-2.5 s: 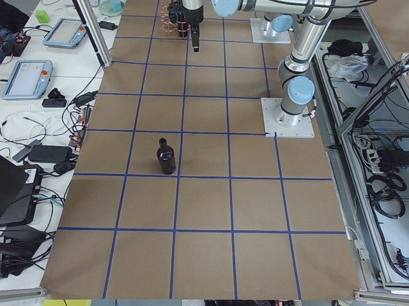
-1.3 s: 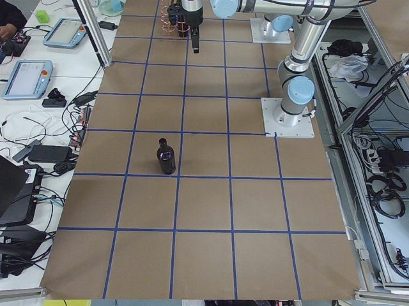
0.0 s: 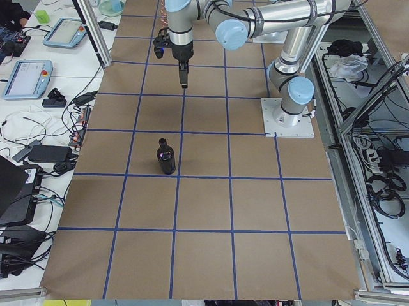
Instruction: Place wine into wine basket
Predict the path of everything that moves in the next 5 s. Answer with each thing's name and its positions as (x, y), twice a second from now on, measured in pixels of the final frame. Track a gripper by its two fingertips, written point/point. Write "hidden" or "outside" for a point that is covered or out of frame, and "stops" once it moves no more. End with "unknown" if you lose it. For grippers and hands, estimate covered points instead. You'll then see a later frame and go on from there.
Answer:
dark wine bottle: (166, 157) (166, 157) (166, 157) (166, 157) (166, 157) (166, 157) (166, 157) (169, 144) (174, 122) (179, 100) (191, 85)
robot's left gripper: (185, 87)/(186, 72) (183, 114)/(185, 98) (173, 140)/(176, 121) (162, 153)/(165, 135) (161, 155)/(163, 137) (164, 154)/(166, 140) (164, 152)/(165, 144) (162, 144)/(163, 138) (161, 113)/(162, 107) (174, 90)/(175, 84) (190, 72)/(191, 68)

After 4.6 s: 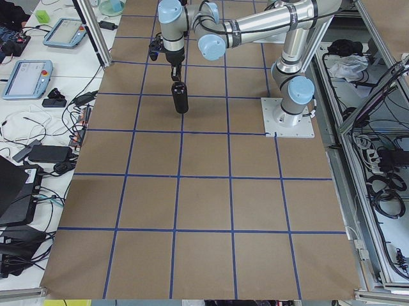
dark wine bottle: (180, 95) (194, 82) (203, 79) (210, 78) (217, 77) stops
robot's left gripper: (178, 85)/(178, 80) (194, 70)/(195, 65) (207, 63)/(208, 59) (214, 64)/(216, 60) (217, 65)/(218, 61) (217, 66)/(219, 62) (217, 66)/(219, 62) (216, 65)/(218, 61) (216, 66)/(218, 61) (214, 64)/(216, 58) (202, 50)/(206, 39)

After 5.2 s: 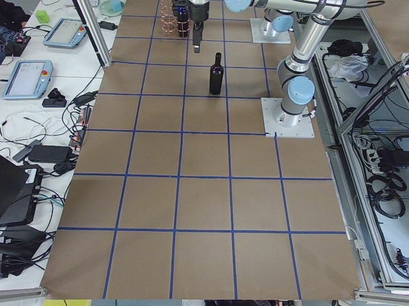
robot's left gripper: (198, 52)/(200, 41) (193, 68)/(192, 55) (196, 80)/(193, 66) (200, 82)/(196, 68) (201, 83)/(197, 69) (201, 85)/(198, 71) stops
robot's right gripper: outside (207, 9)/(205, 0) (219, 37)/(219, 28) (223, 53)/(224, 44) (223, 63)/(224, 53) (222, 64)/(222, 53) (220, 64)/(220, 54) (217, 64)/(218, 54) (216, 64)/(217, 56) (214, 63)/(215, 58) (215, 63)/(215, 60)

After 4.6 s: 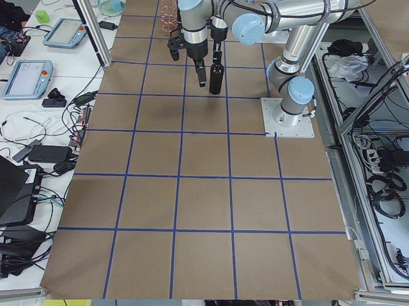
dark wine bottle: (216, 76) (216, 76) (216, 76) (216, 76) (216, 76) (216, 77) (216, 79) (217, 80) (214, 69) (205, 51) (194, 31)
robot's left gripper: (202, 86)/(199, 72) (203, 86)/(199, 72) (203, 86)/(199, 72) (203, 87)/(199, 72) (203, 87)/(199, 72) (203, 86)/(199, 71) (202, 84)/(199, 69) (202, 82)/(200, 67) (202, 81)/(199, 66) (198, 70)/(198, 56) (198, 54)/(199, 41)
robot's right gripper: (214, 63)/(215, 58) (215, 63)/(215, 60) (215, 65)/(216, 59) (216, 66)/(217, 57) (216, 67)/(217, 60) (217, 66)/(217, 62) (218, 67)/(218, 63) (217, 65)/(218, 62) (215, 56)/(215, 53) (210, 23)/(211, 20) outside

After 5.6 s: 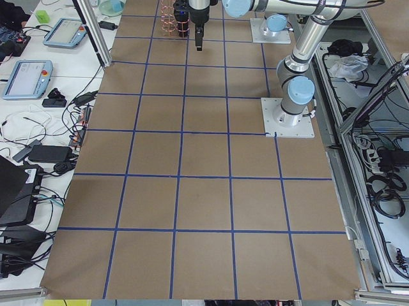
robot's left gripper: (200, 50)/(201, 36) (204, 52)/(205, 37) (207, 51)/(207, 37) (208, 51)/(208, 38) (207, 51)/(207, 38) (204, 51)/(204, 38) (204, 53)/(204, 40) (205, 54)/(204, 41) stops

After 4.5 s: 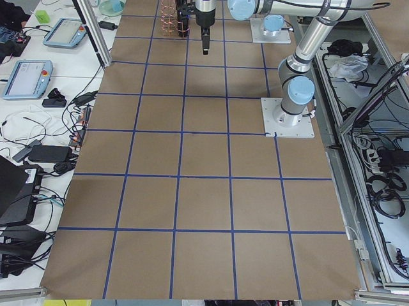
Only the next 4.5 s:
dark wine bottle: (181, 7) (181, 9) (181, 11) (182, 13) stops

